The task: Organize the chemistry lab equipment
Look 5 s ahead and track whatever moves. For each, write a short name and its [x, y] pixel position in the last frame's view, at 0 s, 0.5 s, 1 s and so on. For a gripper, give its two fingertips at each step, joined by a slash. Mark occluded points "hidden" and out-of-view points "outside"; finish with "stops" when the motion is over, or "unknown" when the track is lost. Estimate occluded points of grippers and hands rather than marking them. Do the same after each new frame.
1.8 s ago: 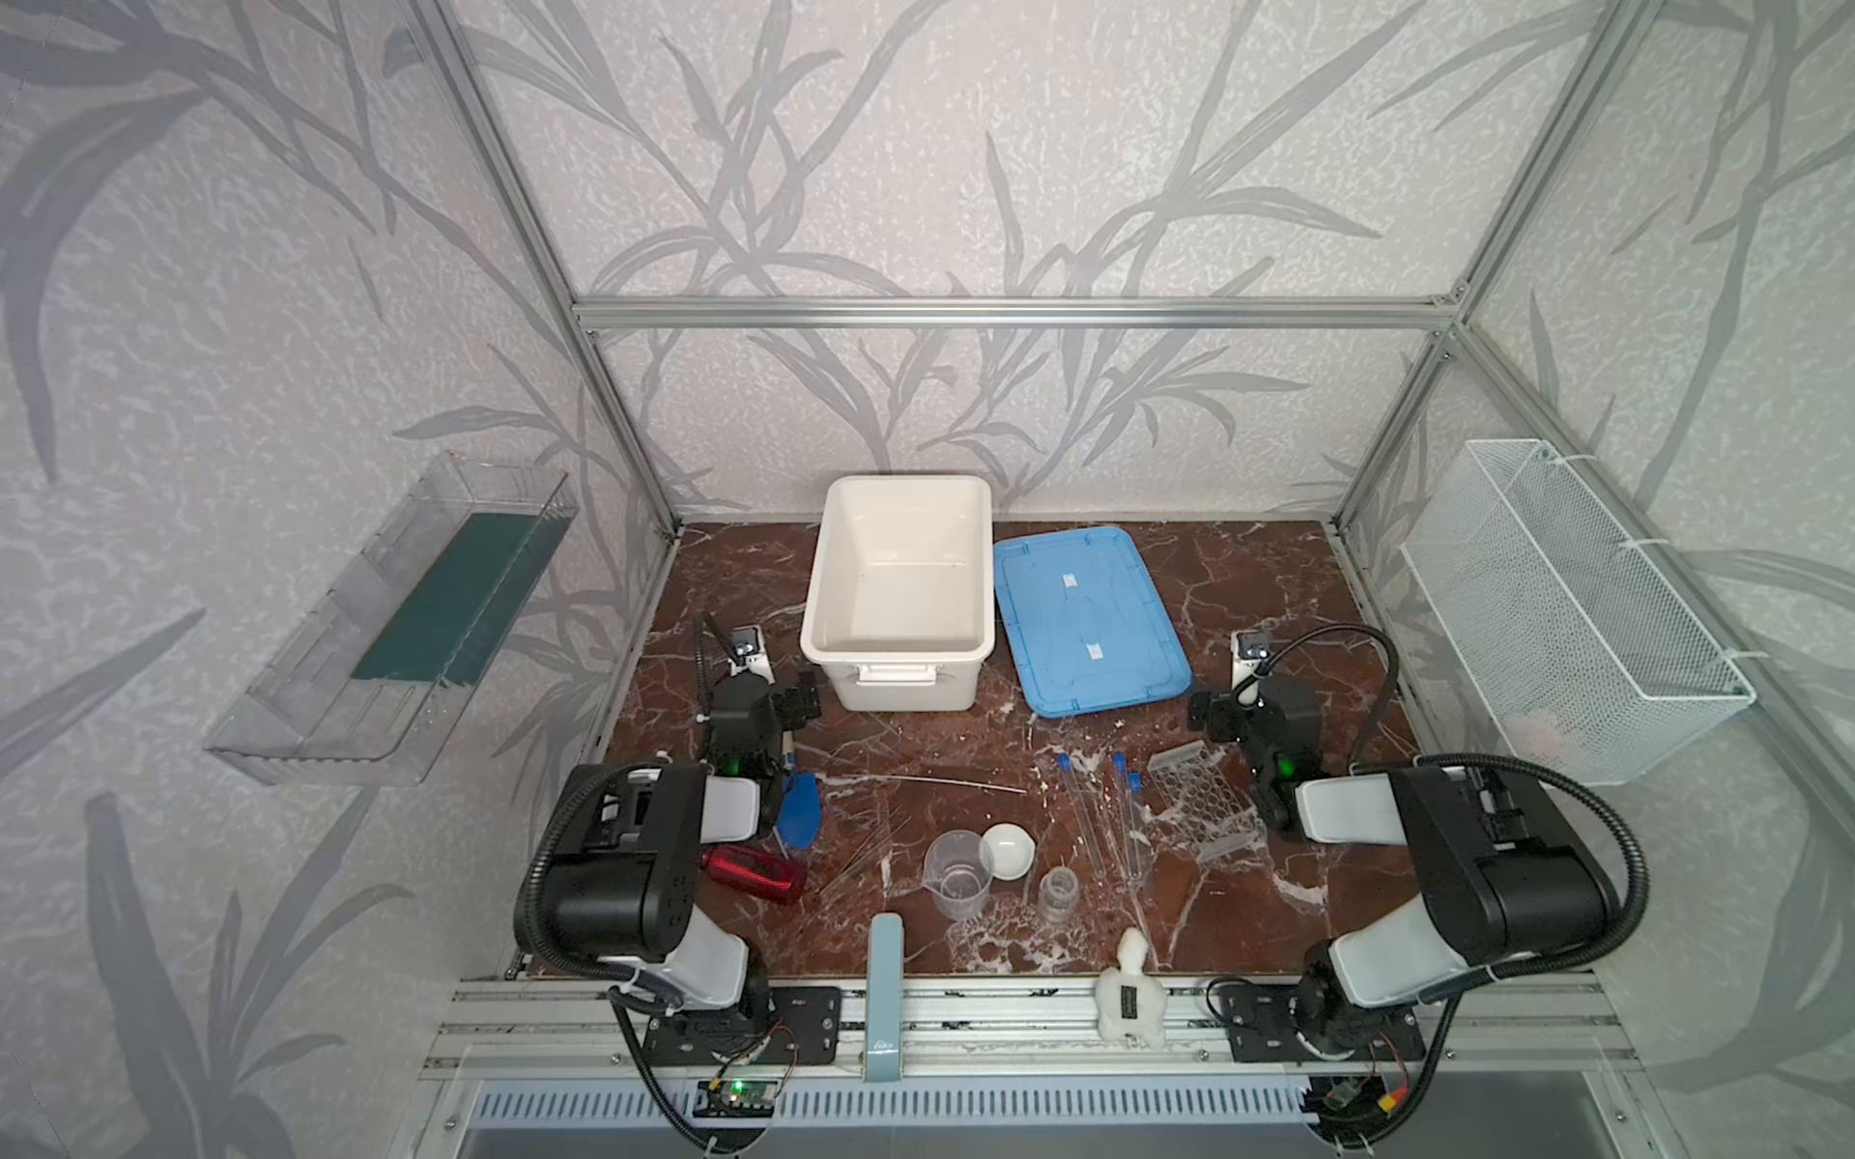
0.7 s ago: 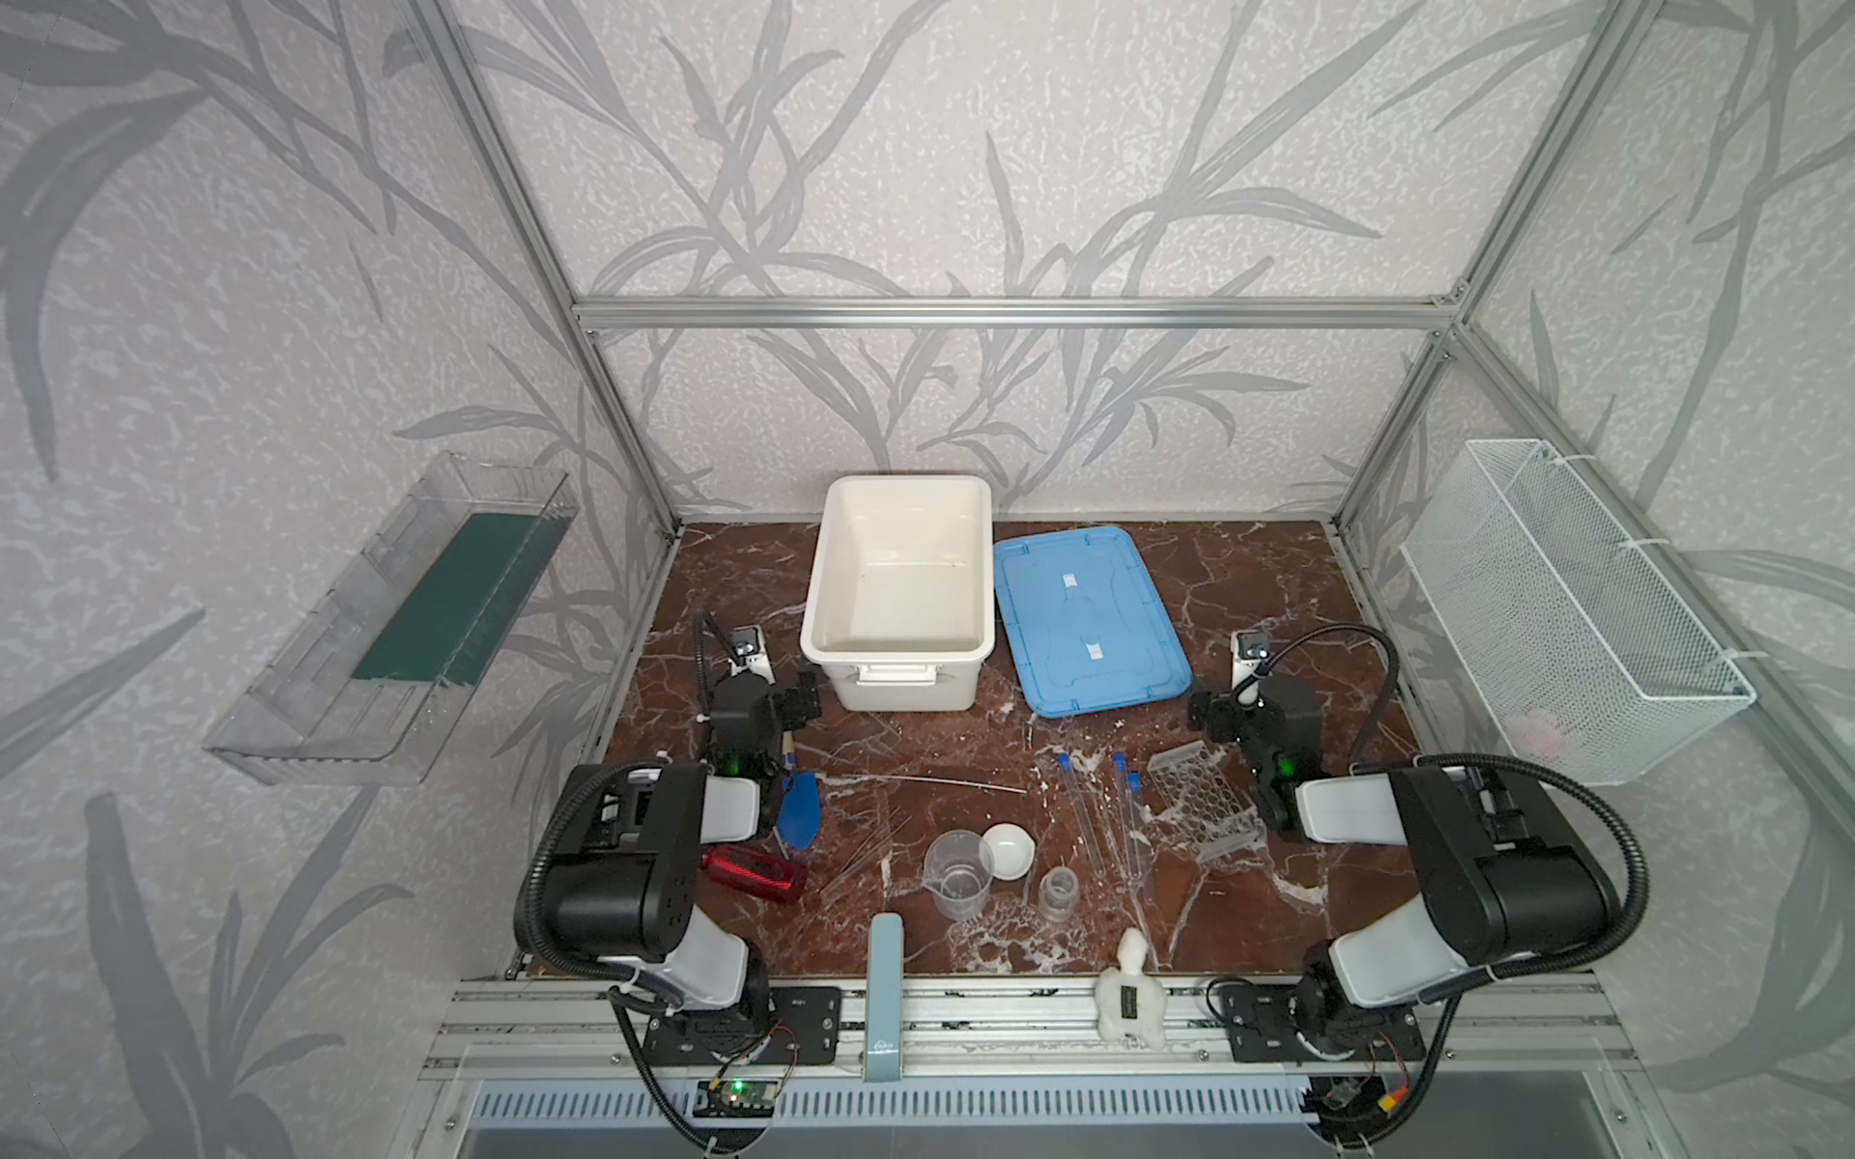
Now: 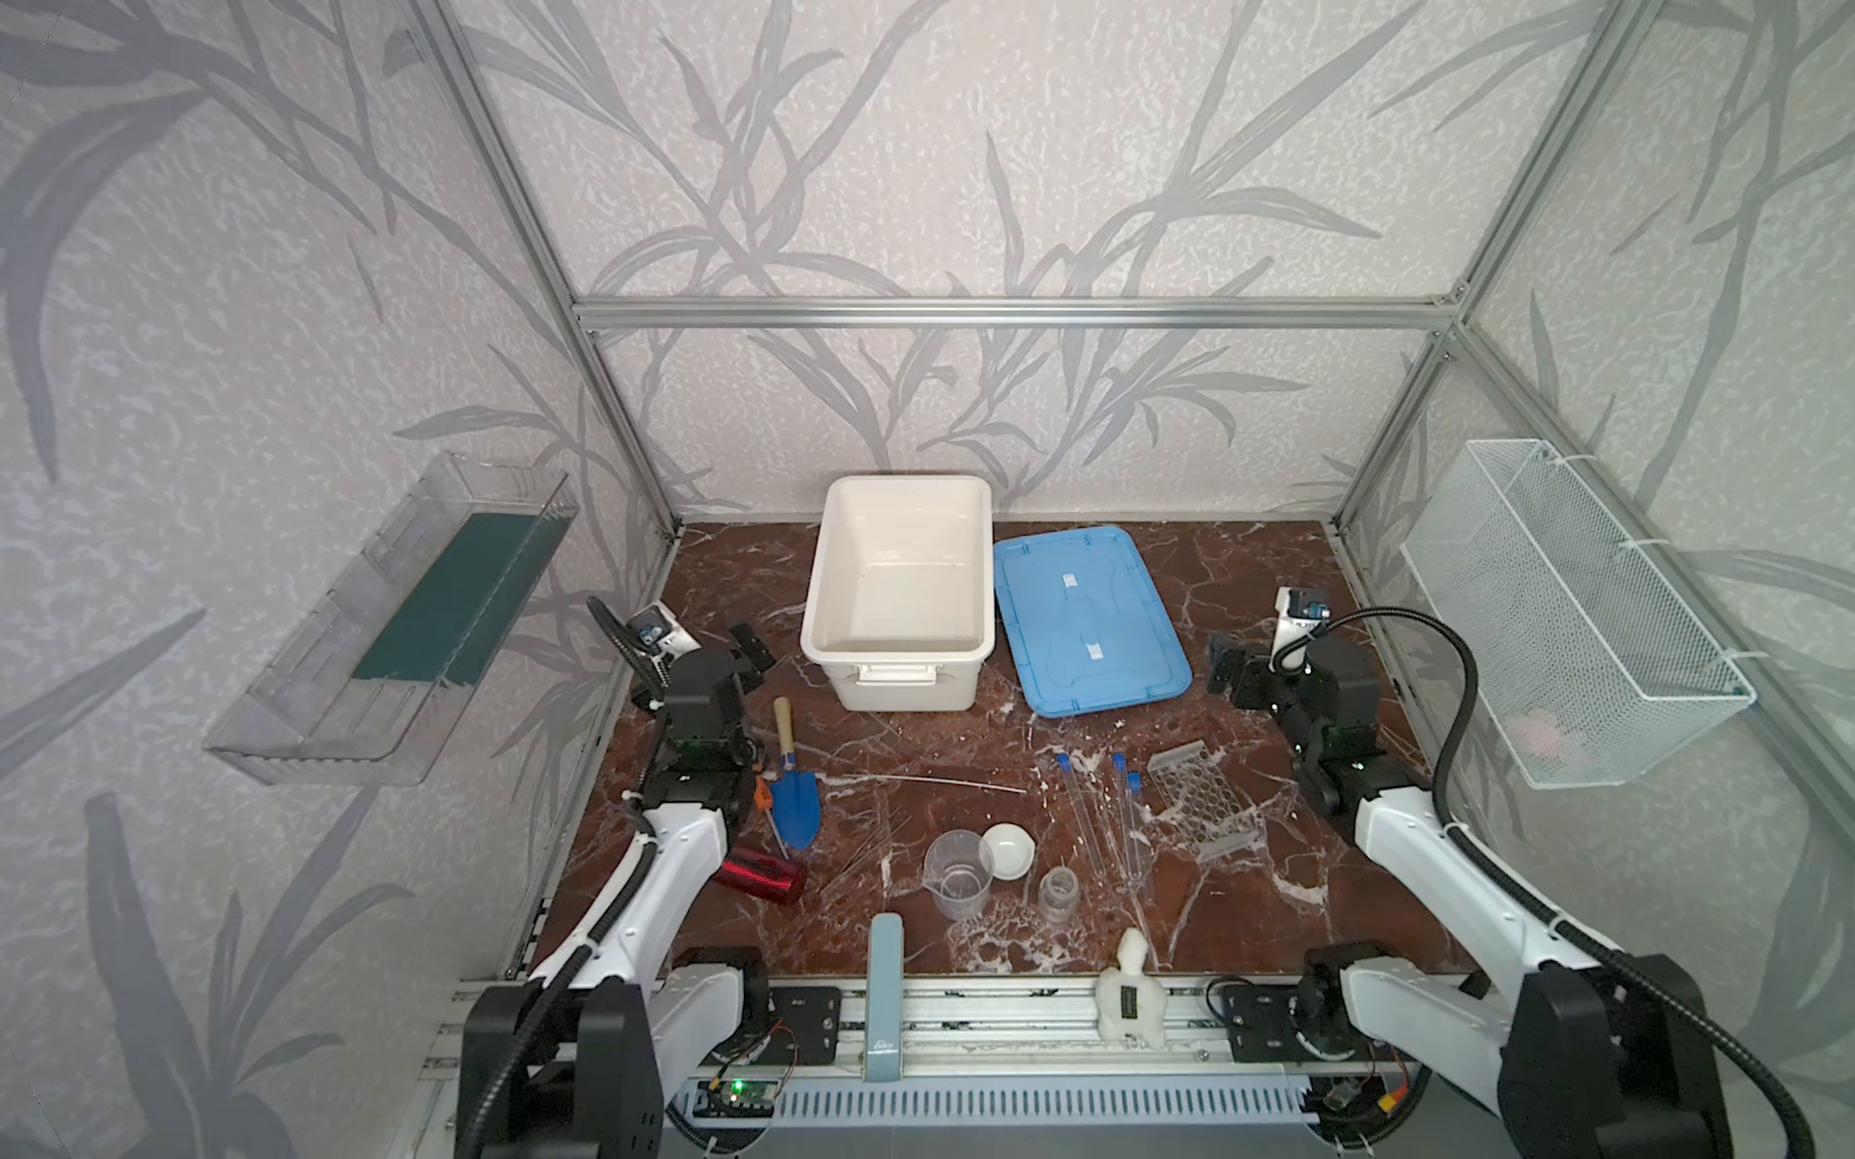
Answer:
robot's left gripper: [661, 661]/[730, 617] [728, 622]/[791, 584] [944, 651]/[1022, 647] [1060, 744]/[1130, 758] [1068, 789]/[1113, 799] [1062, 805]/[1092, 811] [1076, 805]/[1085, 807] [1081, 794]/[1102, 800] [1079, 820]/[1094, 826] [1084, 825]/[1093, 827] [1096, 768]/[1104, 771]
robot's right gripper: [1212, 637]/[1287, 643] [1187, 659]/[1252, 667] [1163, 681]/[1222, 687] [1197, 690]/[1258, 709] [1200, 700]/[1258, 721] [1186, 704]/[1236, 719] [1187, 705]/[1238, 720] [1190, 705]/[1242, 720] [1190, 708]/[1243, 724] [1190, 708]/[1243, 724] [1196, 693]/[1242, 715]

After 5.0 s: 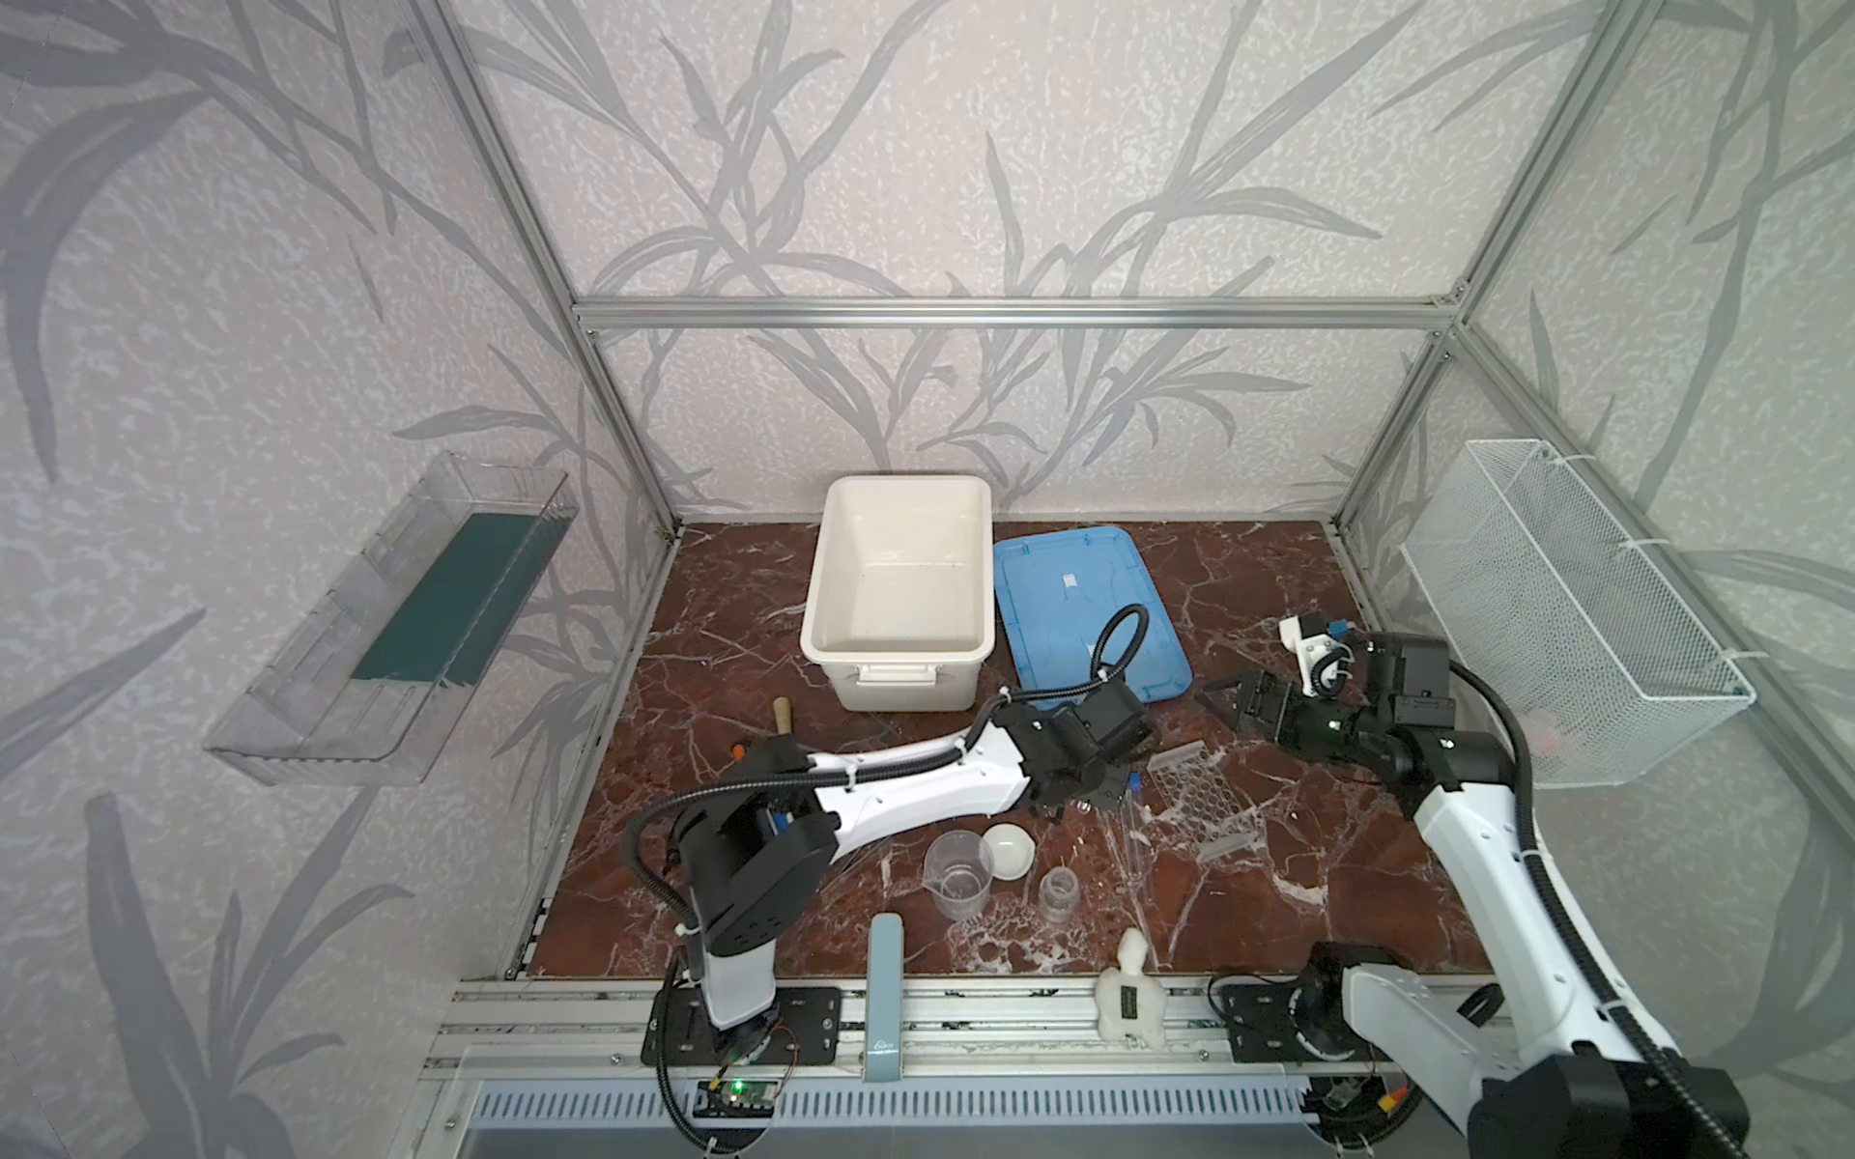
blue-capped test tube: hidden hidden hidden [1138, 728] [1192, 716] [1212, 706] [1217, 710] [1216, 718] stops
robot's left gripper: [1096, 768]/[1104, 772] [1121, 753]/[1128, 757] [1119, 757]/[1126, 761] [1118, 759]/[1128, 765] [1101, 738]/[1173, 751] [1107, 766]/[1180, 774] [1111, 774]/[1185, 782] [1107, 774]/[1182, 783] [1106, 776]/[1181, 786] [1102, 776]/[1177, 789] [1093, 795]/[1151, 810]
robot's right gripper: [1196, 693]/[1242, 715] [1143, 681]/[1177, 688] [1129, 683]/[1148, 688] [1133, 684]/[1141, 686] [1200, 657]/[1212, 655] [1224, 666]/[1237, 663] [1220, 678]/[1233, 676] [1213, 689]/[1226, 687] [1225, 683]/[1238, 682] [1220, 680]/[1250, 679] [1234, 682]/[1315, 691]

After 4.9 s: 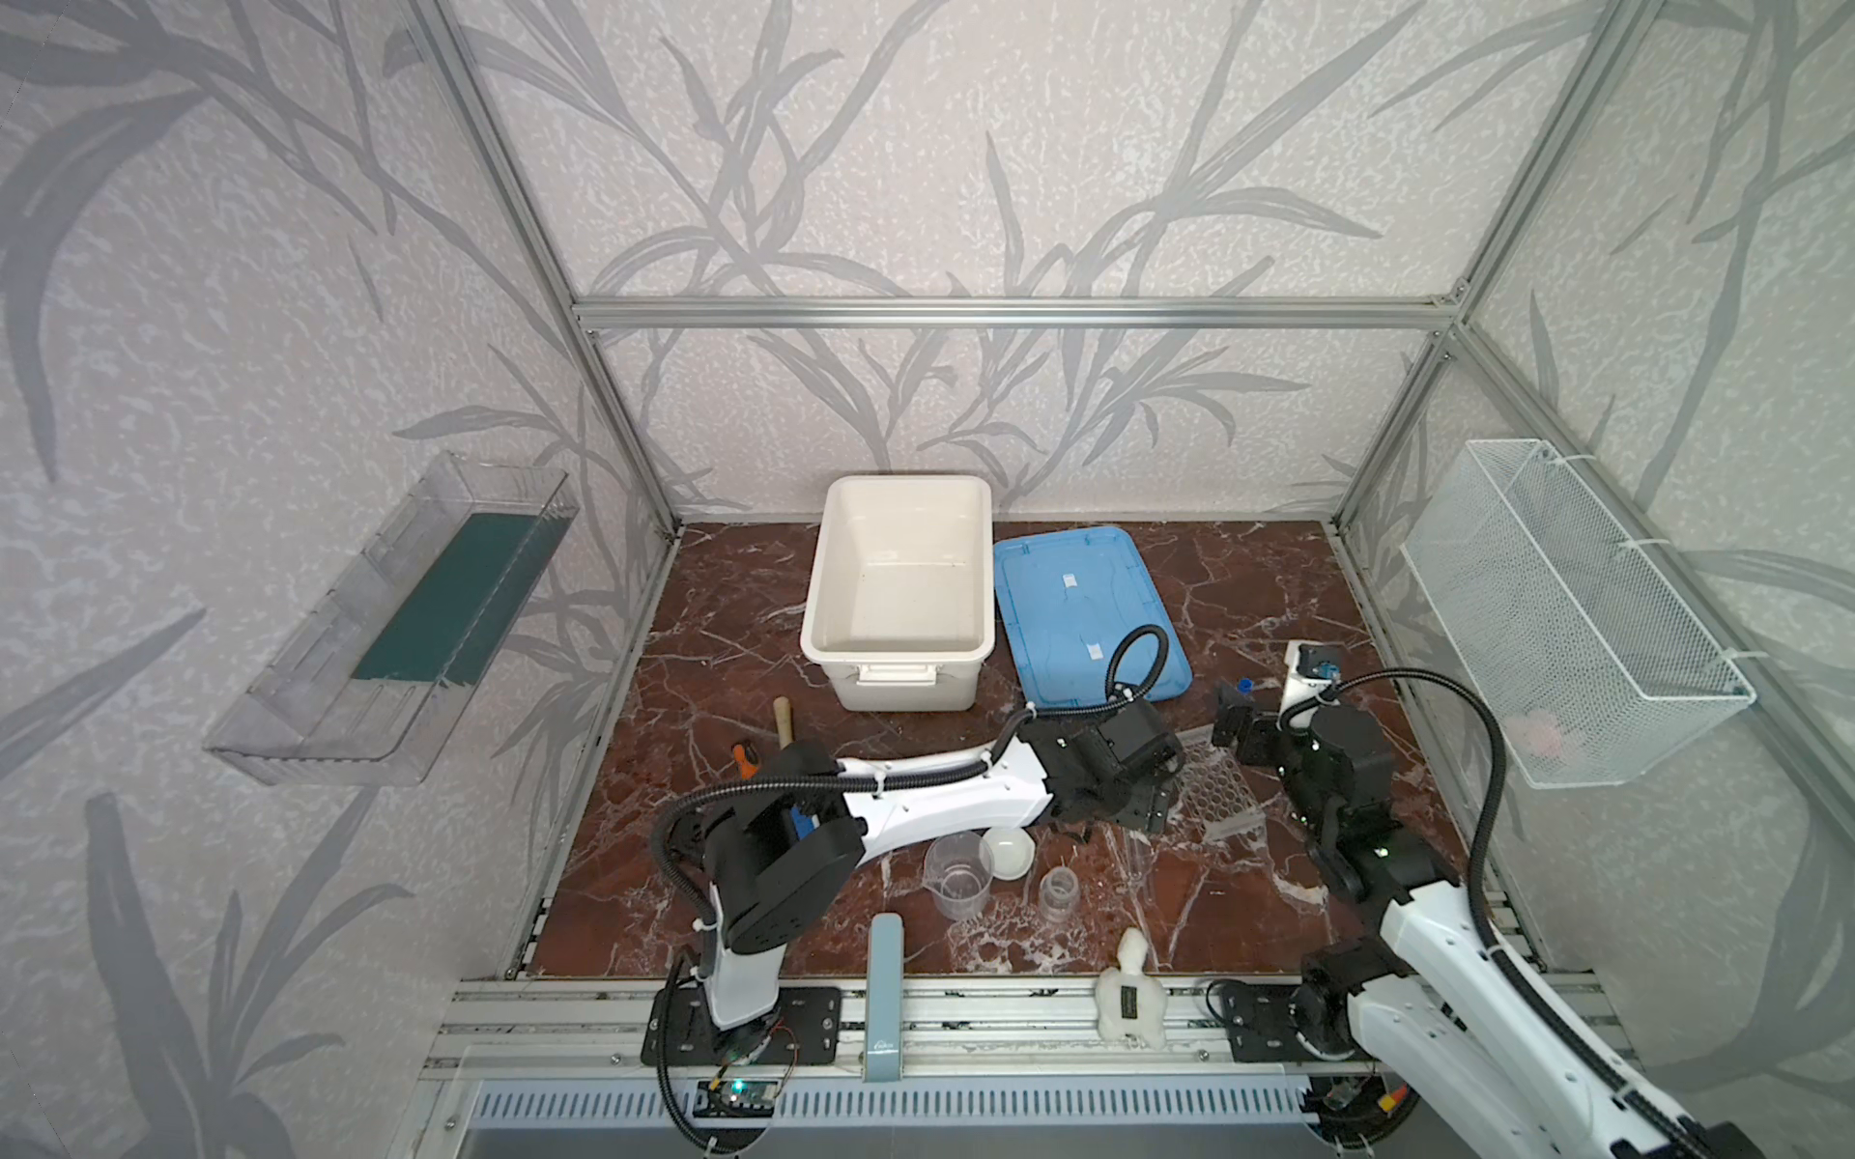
blue-capped test tube: [1081, 808] hidden hidden hidden hidden hidden hidden hidden [1154, 753] [1161, 765] [1164, 766]
blue-capped test tube: [1139, 829] [1139, 829] [1143, 831] [1150, 835] [1158, 838] [1166, 841] stops
robot's left gripper: [1098, 787]/[1161, 803] [1089, 821]/[1135, 838] [1097, 825]/[1135, 841] [1094, 828]/[1121, 839] [1084, 824]/[1108, 834] [1086, 839]/[1100, 846] [1092, 823]/[1100, 826] [1114, 793]/[1123, 797] [1136, 797]/[1143, 802] [1143, 811]/[1150, 816] [1144, 810]/[1151, 815]
robot's right gripper: [1222, 682]/[1302, 688] [1225, 735]/[1298, 747] [1222, 758]/[1292, 771] [1224, 757]/[1296, 770] [1222, 758]/[1294, 770] [1224, 758]/[1296, 769] [1225, 757]/[1297, 769] [1192, 758]/[1256, 770] [1164, 723]/[1200, 734] [1158, 712]/[1177, 718] [1160, 715]/[1170, 719]

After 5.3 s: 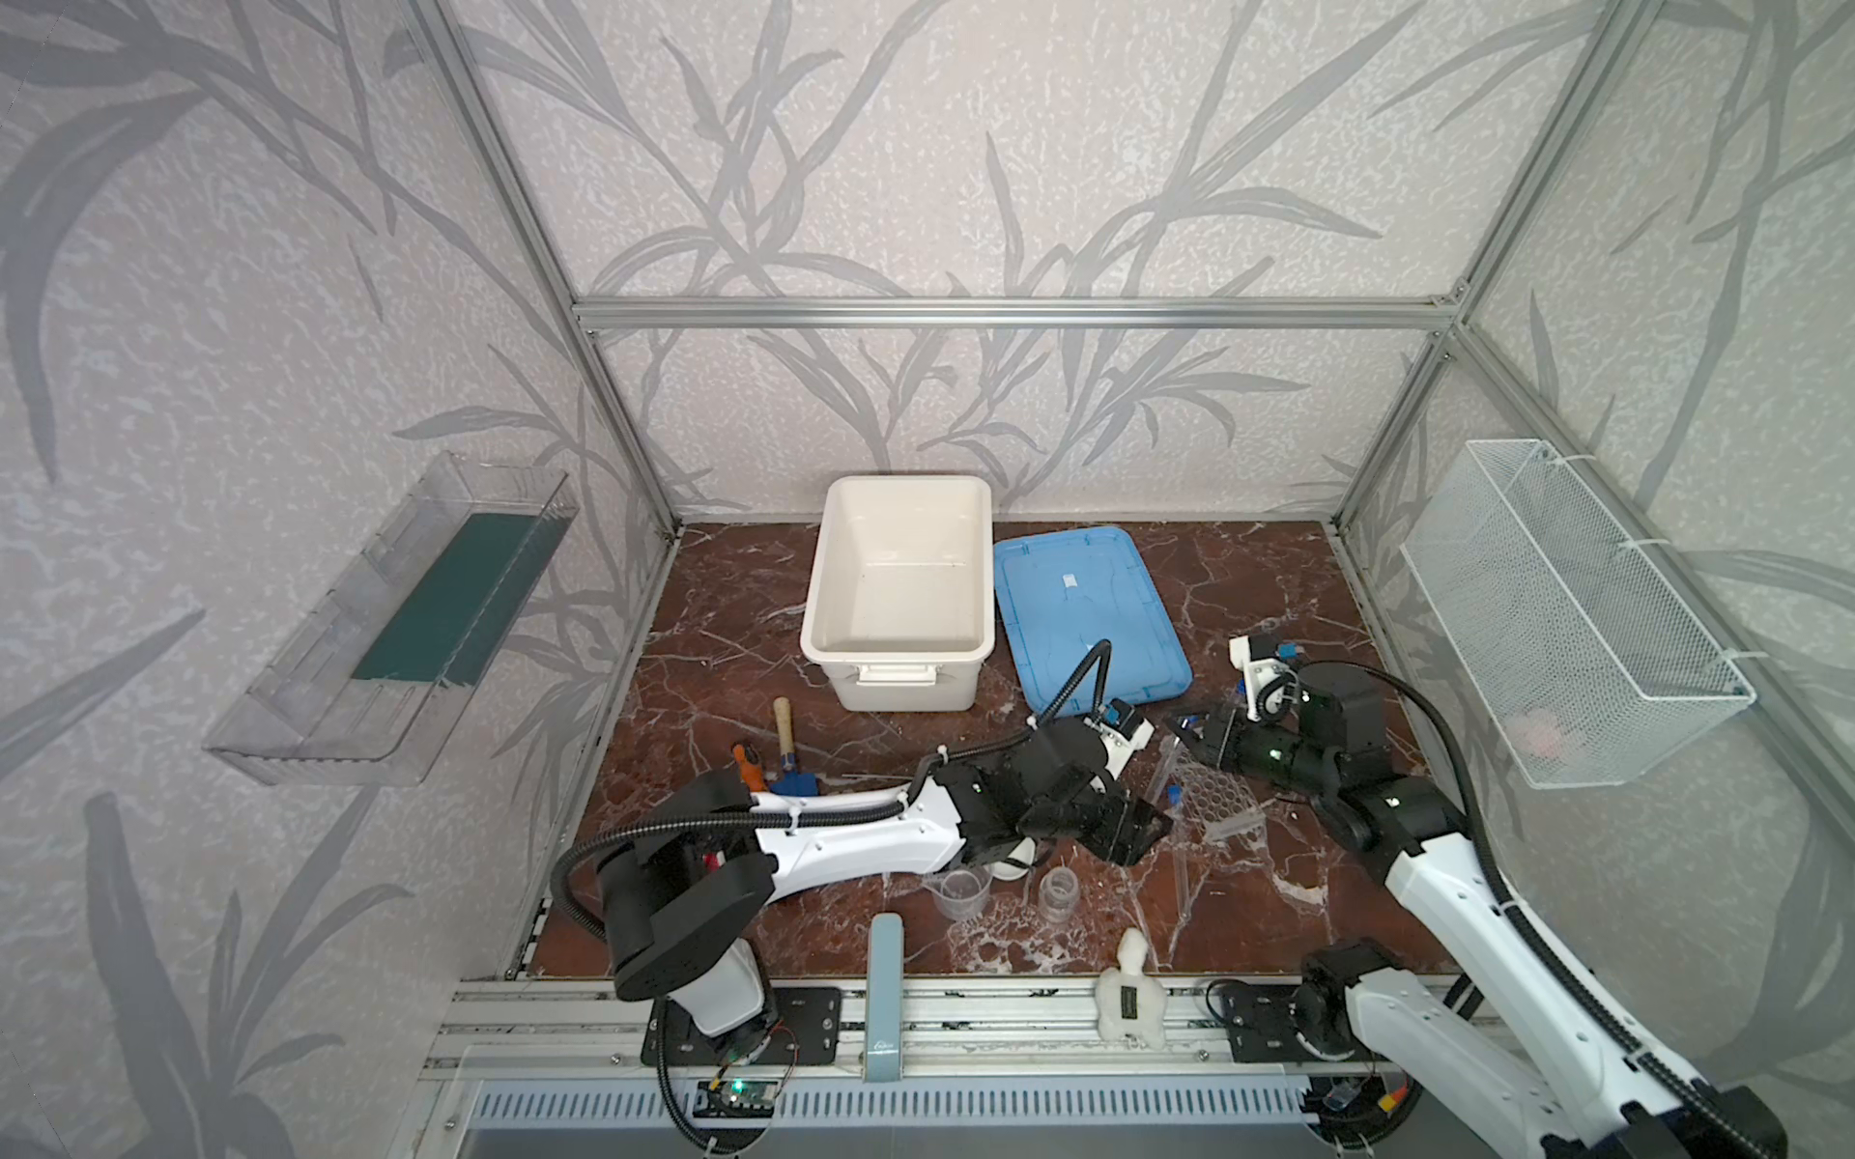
blue-capped test tube: [1165, 768] [1216, 746] [1244, 736] [1246, 736] [1246, 741] stops
robot's left gripper: [1126, 797]/[1171, 829] [1150, 778]/[1215, 811] [1139, 802]/[1206, 827] [1148, 801]/[1216, 825] [1149, 806]/[1217, 831] [1148, 808]/[1216, 832] [1137, 808]/[1207, 835] [1150, 833]/[1211, 866] [1144, 844]/[1185, 870] [1139, 842]/[1158, 854] [1113, 804]/[1126, 810]
robot's right gripper: [1165, 716]/[1174, 718] [1220, 697]/[1232, 697] [1241, 685]/[1254, 684] [1246, 684]/[1260, 683] [1245, 688]/[1260, 687] [1237, 705]/[1256, 704] [1230, 711]/[1297, 711] [1297, 702]/[1383, 732] [1312, 717]/[1399, 752] stops

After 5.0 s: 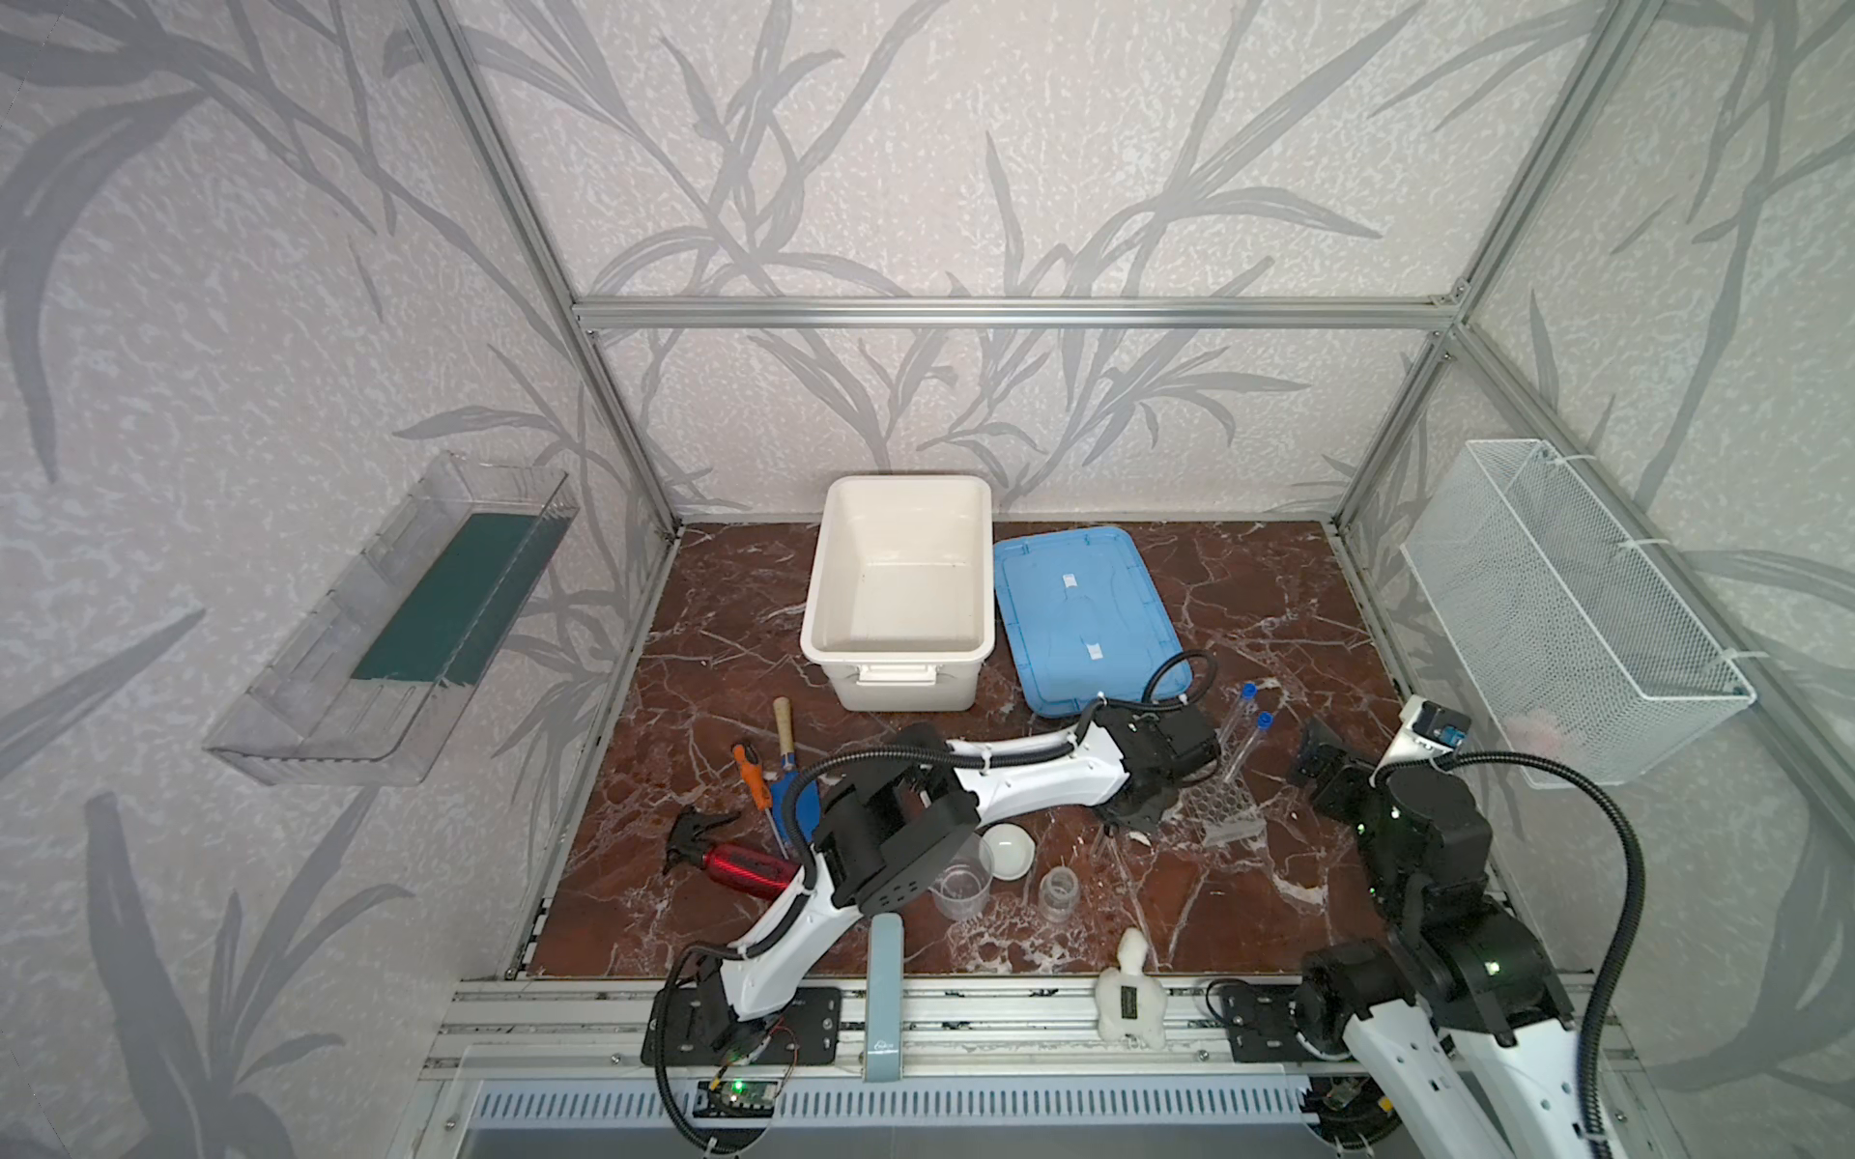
blue-capped test tube: hidden hidden hidden [1139, 750] [1147, 749] [1157, 746] [1165, 745] [1165, 745] [1177, 750] [1234, 745] [1266, 752]
robot's left gripper: [1112, 801]/[1124, 806] [1099, 811]/[1118, 820] [1096, 829]/[1108, 835] [1107, 808]/[1115, 811] [1138, 787]/[1145, 791] [1145, 795]/[1152, 800] [1148, 797]/[1155, 802] [1146, 799]/[1153, 803] [1123, 779]/[1181, 821] [1132, 776]/[1191, 818] [1147, 783]/[1206, 824]
robot's right gripper: [1310, 721]/[1397, 755] [1305, 725]/[1391, 758] [1299, 727]/[1385, 758] [1286, 729]/[1369, 755] [1220, 711]/[1288, 717] [1178, 696]/[1211, 700] [1174, 685]/[1188, 688] [1168, 692]/[1176, 694] [1177, 694]/[1186, 695] [1227, 696]/[1239, 696] [1276, 708]/[1290, 709]

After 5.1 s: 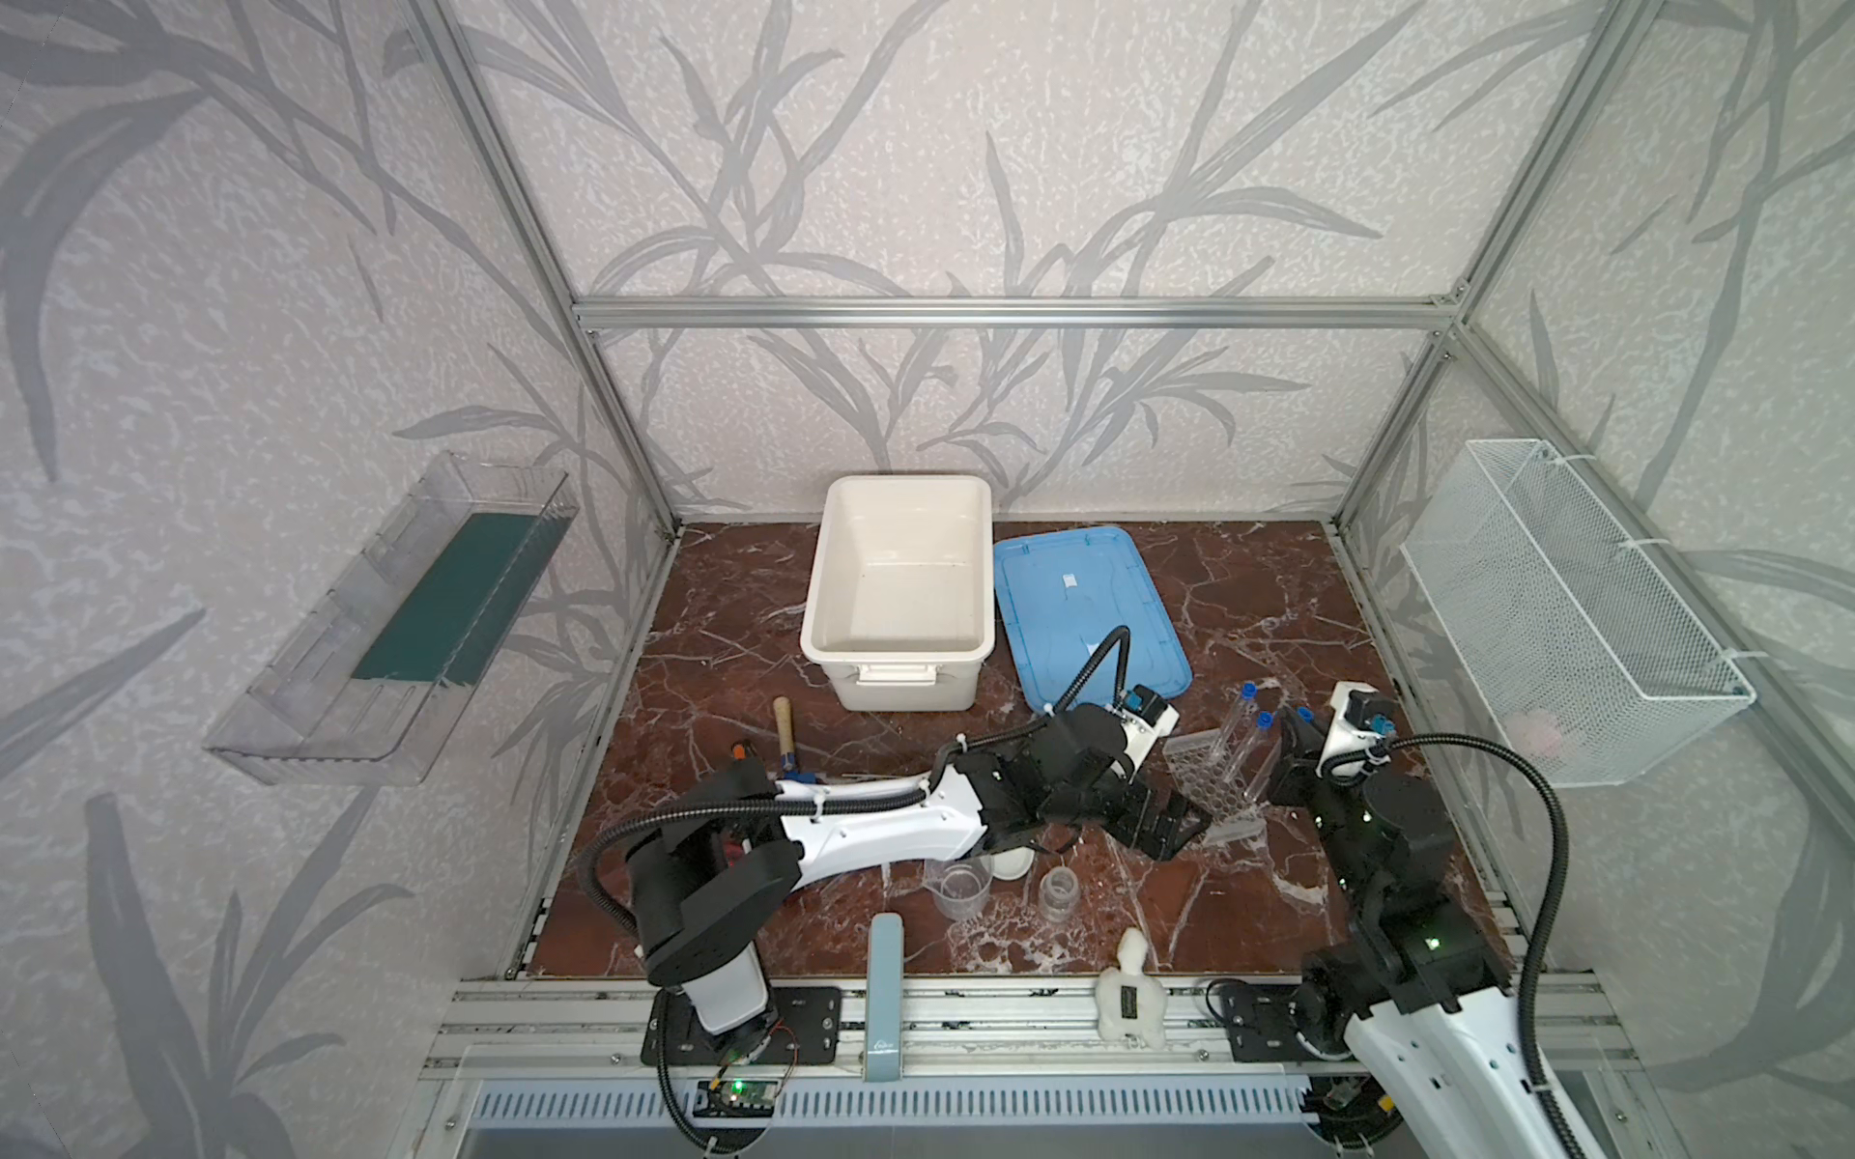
robot's left gripper: [1150, 783]/[1209, 824] [1152, 790]/[1211, 830] [1154, 794]/[1213, 834] [1154, 795]/[1213, 834] [1149, 780]/[1210, 821] [1096, 662]/[1170, 710] [923, 577]/[1001, 583] [799, 577]/[870, 556] [800, 571]/[843, 558] [801, 571]/[833, 564] [806, 583]/[821, 579]
robot's right gripper: [1285, 712]/[1299, 713] [1282, 718]/[1297, 719] [1275, 722]/[1290, 723] [1256, 731]/[1292, 732] [1271, 720]/[1355, 734] [1249, 645]/[1332, 651] [1124, 659]/[1202, 630] [1019, 642]/[1084, 604] [1010, 668]/[1073, 635] stops

